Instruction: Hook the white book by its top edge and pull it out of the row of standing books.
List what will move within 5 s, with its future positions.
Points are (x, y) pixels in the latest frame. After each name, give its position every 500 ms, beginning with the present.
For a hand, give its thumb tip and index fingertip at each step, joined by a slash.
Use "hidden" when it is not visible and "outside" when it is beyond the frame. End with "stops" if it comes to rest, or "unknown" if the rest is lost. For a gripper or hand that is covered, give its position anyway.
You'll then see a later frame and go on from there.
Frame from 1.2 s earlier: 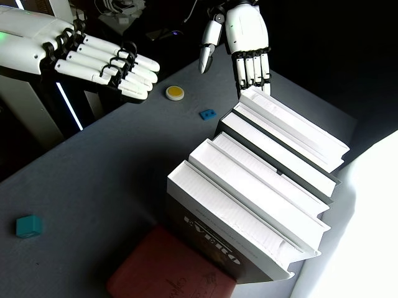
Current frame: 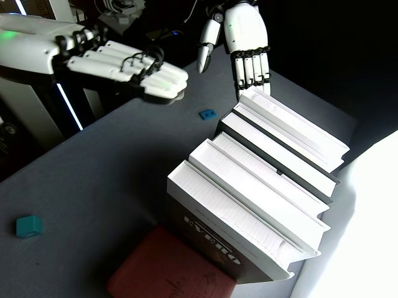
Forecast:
white hardcover book: (239, 210) (239, 210) (239, 210) (238, 209) (229, 201) (221, 193) (210, 185) (199, 179) (186, 176) (173, 177) (168, 182)
left robot hand: (117, 70)/(187, 76) (131, 107)/(214, 120) (140, 125)/(224, 141) (137, 131)/(217, 149) (125, 122)/(200, 139) (112, 114)/(183, 129) (97, 106)/(163, 121) (83, 100)/(146, 116) (76, 108)/(132, 129) (71, 116)/(122, 141) (72, 124)/(119, 152)
right robot hand: (200, 72)/(243, 101) (193, 71)/(235, 104) (193, 71)/(235, 104) (192, 71)/(234, 105) (192, 71)/(234, 105) stops

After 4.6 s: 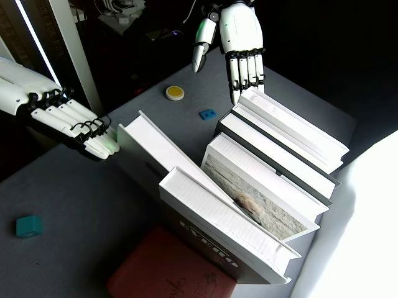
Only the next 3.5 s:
white hardcover book: (170, 178) (167, 183) (166, 183) stops
left robot hand: (71, 116)/(121, 140) (72, 126)/(119, 155) (70, 123)/(116, 149) (65, 110)/(116, 135) (63, 97)/(121, 118) (86, 83)/(150, 96) (102, 69)/(174, 73) (101, 61)/(179, 58)

